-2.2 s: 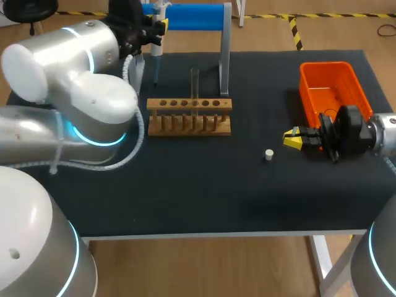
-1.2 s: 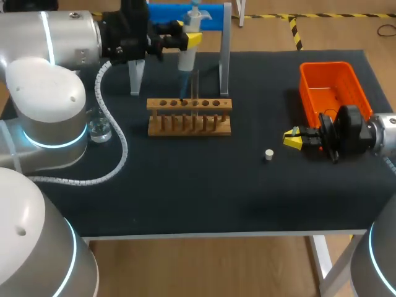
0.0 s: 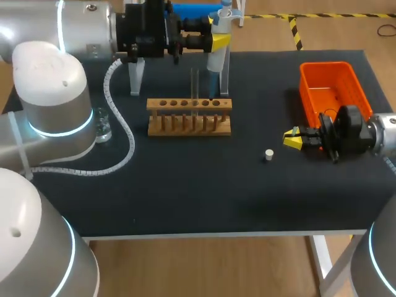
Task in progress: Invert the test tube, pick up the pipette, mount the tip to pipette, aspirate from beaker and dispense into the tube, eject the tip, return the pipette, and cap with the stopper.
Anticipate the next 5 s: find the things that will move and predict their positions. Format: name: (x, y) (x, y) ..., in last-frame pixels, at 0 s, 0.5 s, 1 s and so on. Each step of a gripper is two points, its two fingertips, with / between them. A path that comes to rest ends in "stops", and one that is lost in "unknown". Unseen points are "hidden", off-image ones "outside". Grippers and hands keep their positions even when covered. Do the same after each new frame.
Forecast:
translucent blue pipette tip: (292, 137) (292, 137) (292, 137) (292, 137) (292, 137) (292, 137) (292, 137) (292, 137) (279, 134) (262, 130) (236, 126)
robot's right gripper: (282, 140)/(281, 138) (282, 140)/(281, 138) (282, 140)/(281, 138) (282, 140)/(281, 138) (282, 140)/(281, 138) (282, 140)/(281, 138) (282, 140)/(281, 138) (282, 140)/(281, 138) (275, 139)/(275, 137) (252, 133)/(252, 131) (225, 127)/(224, 126)

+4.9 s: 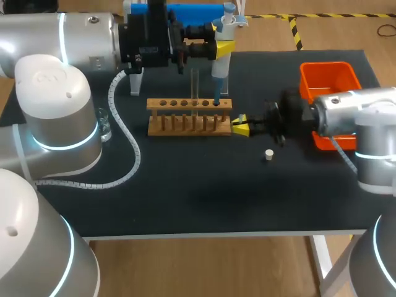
translucent blue pipette tip: (239, 126) (222, 124) (214, 124) (213, 122) (213, 121) (214, 119) stops
robot's right gripper: (229, 128)/(229, 127) (212, 127)/(211, 125) (204, 126)/(204, 125) (202, 123)/(201, 121) (203, 122)/(203, 121) (203, 120)/(203, 118) stops

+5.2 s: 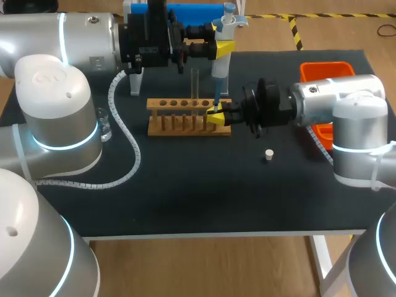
white and blue pipette: (223, 51) (223, 50) (223, 50) (223, 50) (223, 49) (224, 46) (224, 44) (223, 47) (223, 50) (218, 49) (199, 44)
translucent blue pipette tip: (215, 116) (213, 115) (215, 114) (216, 115) (216, 114) (216, 111) (217, 109) (216, 112) (215, 115) (210, 114) (191, 109)
robot's left gripper: (232, 33)/(235, 42) (232, 33)/(235, 41) (232, 33)/(235, 41) (232, 33)/(235, 41) (233, 33)/(235, 41) (233, 30)/(235, 38) (232, 31)/(235, 39) (232, 33)/(235, 42) (232, 33)/(235, 42) (232, 33)/(235, 42) (207, 25)/(210, 33)
robot's right gripper: (205, 117)/(204, 116) (203, 117)/(203, 115) (204, 116)/(203, 114) (205, 116)/(204, 114) (206, 117)/(205, 115) (206, 111)/(205, 109) (207, 110)/(205, 104) (225, 135)/(218, 108) (255, 157)/(248, 128) stops

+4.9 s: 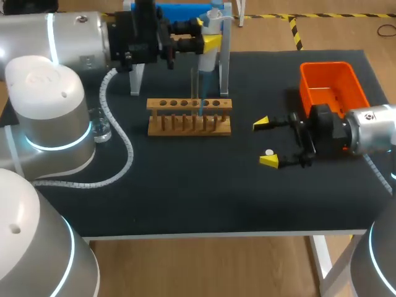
white and blue pipette: (210, 45) (154, 41) (98, 46) (78, 52) (78, 50) stops
translucent blue pipette tip: (200, 111) (155, 104) (107, 106) (93, 108) stops
robot's left gripper: (217, 27)/(220, 35) (157, 23)/(161, 30) (100, 29)/(105, 35) (75, 35)/(80, 41) (80, 32)/(85, 38) stops
robot's right gripper: (257, 158)/(251, 129) (257, 158)/(251, 129) (257, 158)/(251, 129) (257, 158)/(251, 129) (257, 158)/(251, 129) (257, 158)/(251, 129) (251, 157)/(246, 129) (200, 153)/(200, 126) (161, 147)/(166, 121) (143, 149)/(152, 124) (131, 151)/(141, 127)

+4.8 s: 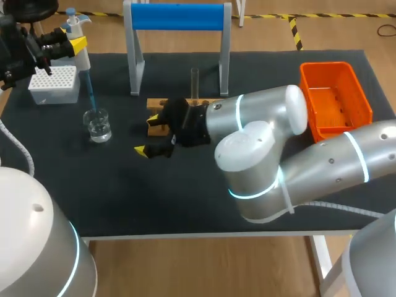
white and blue pipette: (79, 48) (79, 48) (79, 48) (79, 48) (79, 49) (80, 56) (82, 63) (84, 70) (86, 75) stops
translucent blue pipette tip: (94, 105) (94, 105) (94, 105) (94, 105) (92, 105) (93, 110) (96, 116) (97, 120) (98, 123) stops
robot's left gripper: (80, 31)/(85, 37) (80, 31)/(85, 37) (80, 31)/(85, 37) (80, 31)/(85, 37) (80, 31)/(84, 37) (79, 38)/(84, 44) (84, 48)/(89, 54) (86, 55)/(90, 61) (87, 60)/(91, 65) stops
robot's right gripper: (135, 150)/(146, 125) (125, 150)/(135, 126) (121, 146)/(132, 122) stops

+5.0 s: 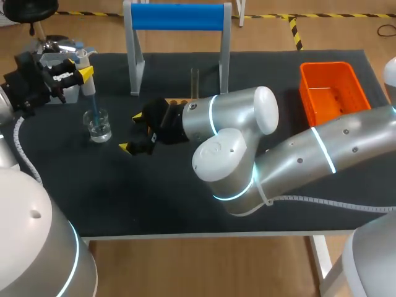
robot's right gripper: (120, 146)/(131, 122) (118, 145)/(129, 121) (118, 134)/(128, 108) (126, 104)/(135, 77) (139, 82)/(142, 56) (132, 54)/(131, 48) (112, 39)/(112, 39) (93, 35)/(93, 35) (78, 36)/(78, 36) (70, 36)/(70, 36) (67, 39)/(67, 39)

